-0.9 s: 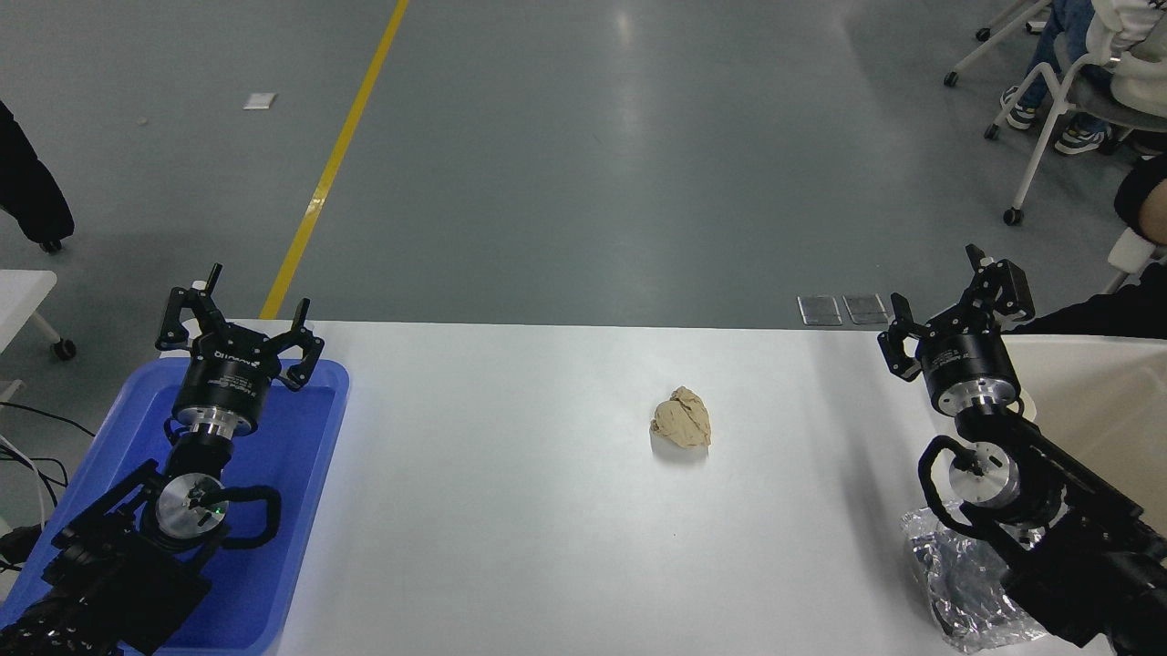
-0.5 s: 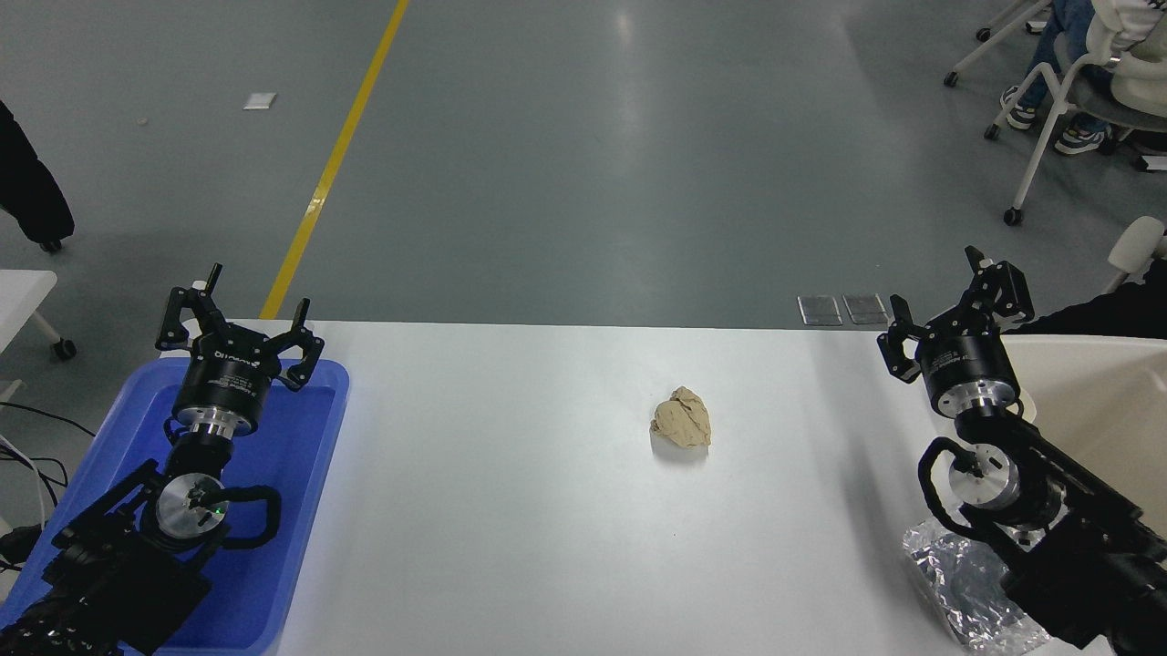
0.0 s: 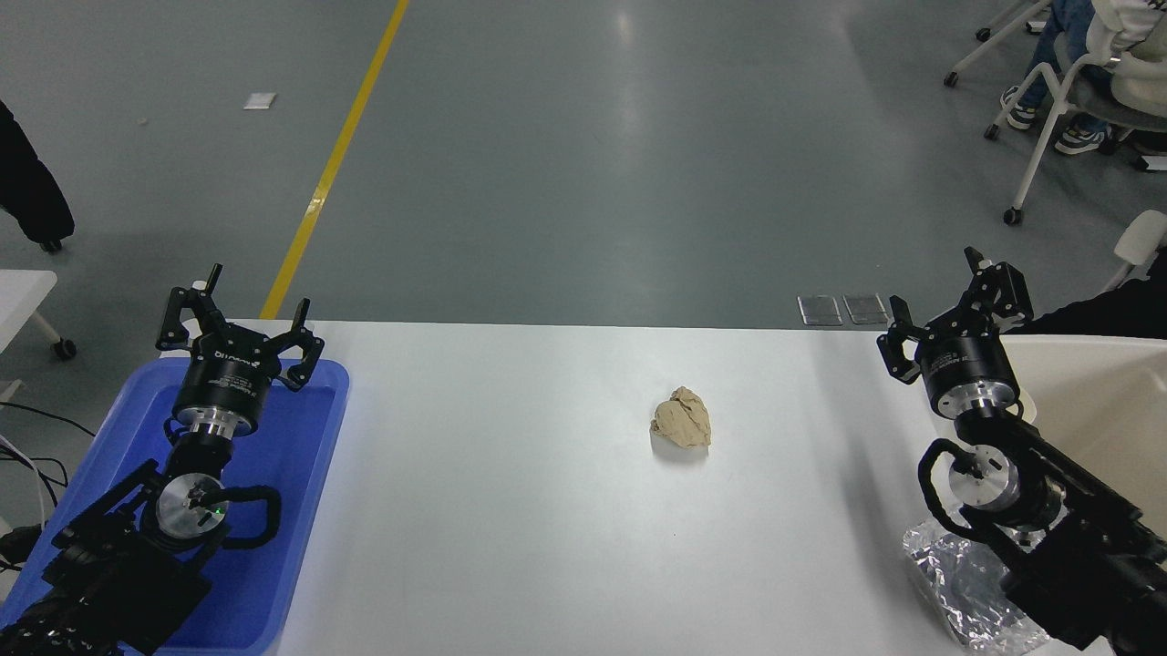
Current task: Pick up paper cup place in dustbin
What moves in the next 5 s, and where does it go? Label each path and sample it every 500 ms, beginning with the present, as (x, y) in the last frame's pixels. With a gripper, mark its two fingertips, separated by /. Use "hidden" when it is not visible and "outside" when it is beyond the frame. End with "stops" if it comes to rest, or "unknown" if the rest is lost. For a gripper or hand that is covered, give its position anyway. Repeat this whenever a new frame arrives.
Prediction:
robot's right gripper: (964, 251)/(896, 296) (970, 243)/(902, 288) (976, 236)/(907, 282) (1017, 191)/(961, 251) (1010, 176)/(1031, 240) (1041, 275)/(1124, 290) (1021, 382)/(1104, 394) (1016, 385)/(1091, 417) (1000, 394)/(1069, 428) (1018, 431)/(1018, 431) (1013, 419)/(1013, 419)

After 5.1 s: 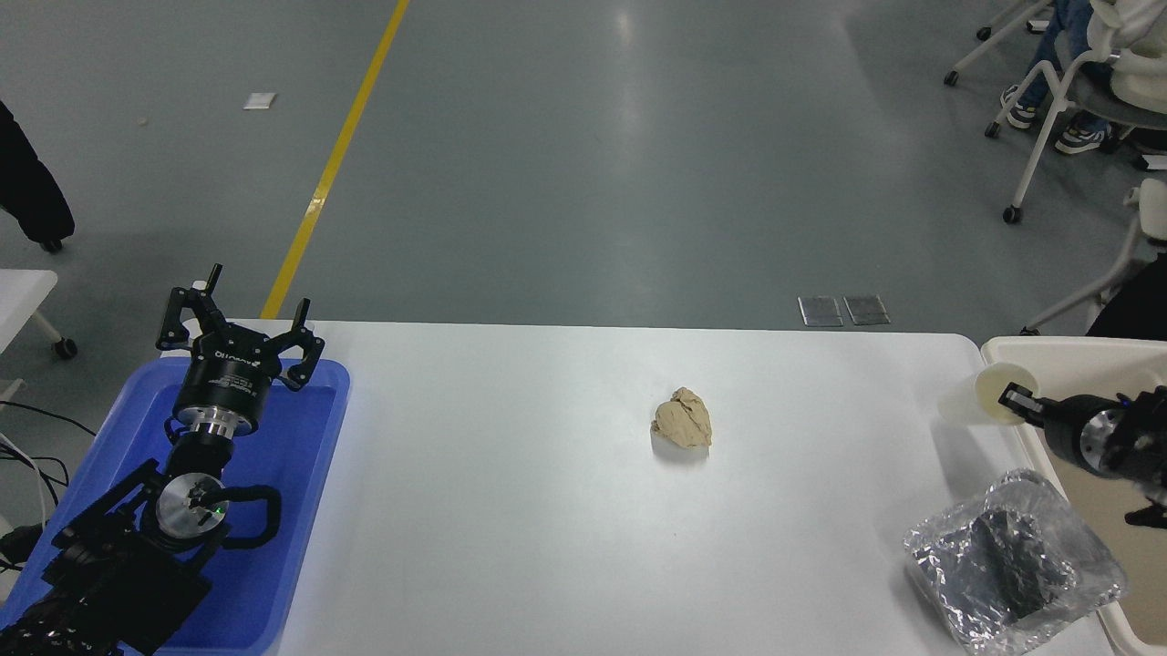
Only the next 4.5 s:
white paper cup: (986, 397) (1022, 322) (1087, 223) (1126, 204) hidden hidden (1152, 458) (1145, 474) hidden hidden
robot's right gripper: (1017, 405)/(1017, 405) (1061, 326)/(1061, 326) (1142, 212)/(1142, 212) outside outside outside outside outside (1111, 314)/outside (915, 208)/(987, 228)

